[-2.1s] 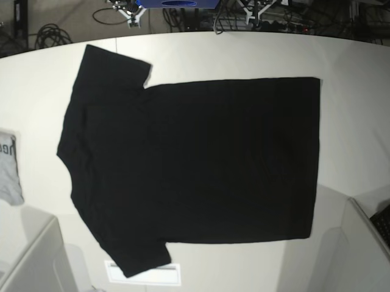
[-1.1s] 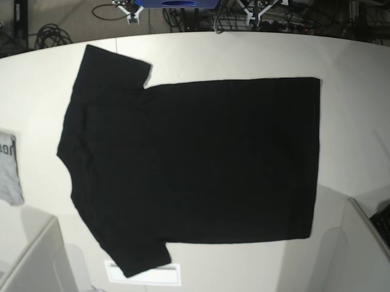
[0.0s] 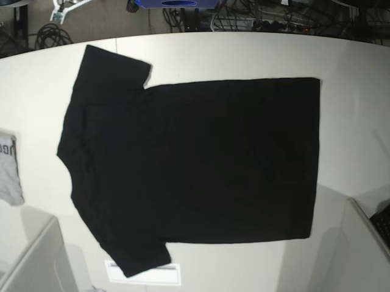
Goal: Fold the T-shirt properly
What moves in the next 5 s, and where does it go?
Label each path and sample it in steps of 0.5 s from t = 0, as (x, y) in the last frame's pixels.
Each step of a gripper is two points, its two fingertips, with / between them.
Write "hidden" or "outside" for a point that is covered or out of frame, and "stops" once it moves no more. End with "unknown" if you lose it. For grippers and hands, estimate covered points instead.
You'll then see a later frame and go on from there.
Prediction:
robot's left gripper: outside outside (313, 15)/(313, 15) (357, 49)/(339, 55) (389, 43)/(373, 50) (355, 54)/(335, 56) (350, 59)/(329, 60) (346, 60)/(325, 61) (344, 67)/(324, 69) (325, 82)/(306, 85) (310, 89)/(297, 92)
robot's right gripper: (71, 4)/(71, 4) (49, 51)/(49, 51) (80, 88)/(72, 83) (63, 86)/(56, 77) (82, 73)/(75, 65) (91, 73)/(84, 66) (83, 77)/(75, 70) (88, 68)/(82, 63) (97, 67)/(96, 67) stops

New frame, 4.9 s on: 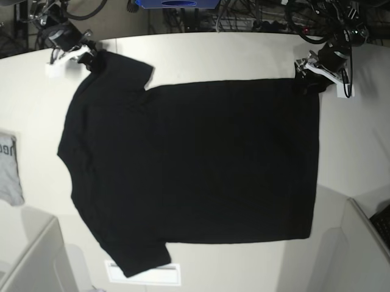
black T-shirt: (186, 161) (187, 150) (190, 144) (192, 153) (191, 167) (191, 170) stops
robot's left gripper: (313, 90)/(296, 93) (302, 84)/(302, 84) (313, 73)/(313, 73) (322, 99)/(322, 99) (315, 121)/(315, 121) (311, 139)/(311, 139) (315, 147)/(315, 147) (306, 158)/(306, 158) (313, 160)/(312, 160) (313, 160)/(305, 164) (328, 140)/(301, 152)
robot's right gripper: (98, 68)/(97, 68) (97, 61)/(96, 61) (92, 63)/(91, 63) (85, 112)/(85, 112) (82, 151)/(81, 151) (99, 171)/(98, 170) (100, 184)/(99, 184) (100, 190)/(99, 190) (106, 194)/(106, 194) (95, 199)/(87, 190) (66, 166)/(59, 156)

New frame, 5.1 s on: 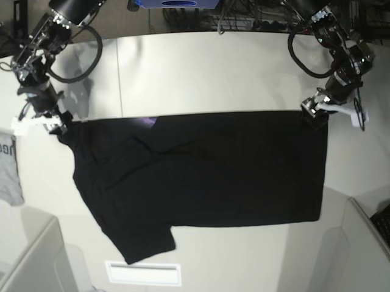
black T-shirt: (191, 173) (191, 173) (191, 173) (192, 172) (195, 164) (196, 137) (196, 117) (192, 113) (193, 109) stops
robot's left gripper: (329, 118)/(307, 134) (324, 118)/(309, 138) (321, 122)/(311, 134) (312, 122)/(312, 123) (315, 118)/(315, 118) (323, 81)/(322, 81) (327, 65)/(326, 65) (326, 70)/(326, 70) (325, 61)/(324, 61) (326, 61)/(325, 61) (385, 49)/(370, 63)
robot's right gripper: (64, 148)/(58, 138) (70, 123)/(65, 112) (74, 122)/(72, 111) (71, 136)/(70, 123) (71, 131)/(71, 131) (65, 103)/(65, 102) (70, 71)/(70, 70) (63, 64)/(62, 63) (64, 66)/(64, 65) (69, 67)/(66, 61) (38, 76)/(35, 65)

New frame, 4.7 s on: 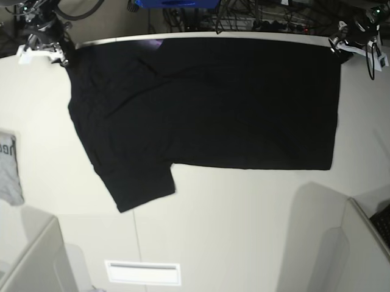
robot's left gripper: (352, 55)/(337, 64) outside/(388, 82) (362, 120)/(362, 120) (359, 113)/(359, 113) (358, 112)/(358, 112) (358, 115)/(358, 115) (367, 135)/(352, 143) (347, 172)/(329, 178) (339, 168)/(321, 175) (329, 170)/(324, 172) (327, 169)/(327, 169)
robot's right gripper: (64, 68)/(61, 58) (32, 118)/(28, 107) (88, 195)/(77, 183) (100, 197)/(86, 186) (113, 186)/(99, 180) (106, 184)/(101, 182) (105, 183)/(104, 183) stops

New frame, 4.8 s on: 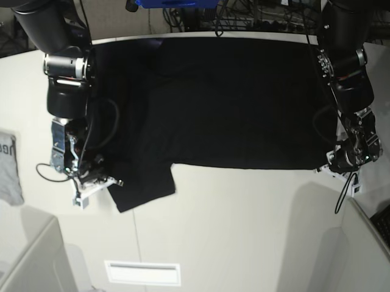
black T-shirt: (194, 109) (195, 108) (195, 107) (196, 102) (199, 92) (201, 84) (202, 80) (204, 75) (205, 71) stops
robot's left gripper: (327, 170)/(326, 171) (326, 164)/(326, 164) (330, 168)/(329, 168) (346, 141)/(345, 141) (344, 128)/(344, 128) (343, 119)/(342, 119) (340, 100)/(339, 99) (339, 85)/(339, 85) (353, 87)/(352, 87) (350, 71)/(349, 71) (385, 78)/(360, 73)
robot's right gripper: (105, 184)/(105, 183) (103, 185)/(103, 184) (100, 186)/(99, 185) (95, 176)/(94, 176) (87, 154)/(87, 154) (88, 121)/(87, 121) (85, 93)/(85, 93) (84, 85)/(84, 85) (81, 87)/(80, 87) (83, 78)/(83, 78) (83, 88)/(72, 83)

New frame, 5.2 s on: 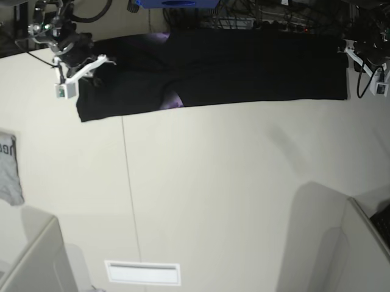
black T-shirt: (206, 71) (201, 85) (196, 100) (191, 112) (192, 112) (193, 112) (193, 111) (193, 111) (193, 111) (188, 113) (179, 113)
robot's left gripper: (359, 71)/(357, 71) (329, 67)/(329, 67) (308, 112)/(308, 112) (323, 116)/(323, 116) (361, 115)/(337, 115) (341, 104)/(318, 107) (346, 114)/(323, 116) (336, 114)/(314, 118) (327, 121)/(325, 121) (289, 123)/(286, 123) (231, 136)/(229, 135)
robot's right gripper: (100, 89)/(96, 89) (106, 86)/(106, 86) (96, 115)/(96, 115) (88, 125)/(88, 125) (85, 139)/(85, 139) (89, 135)/(88, 135) stops

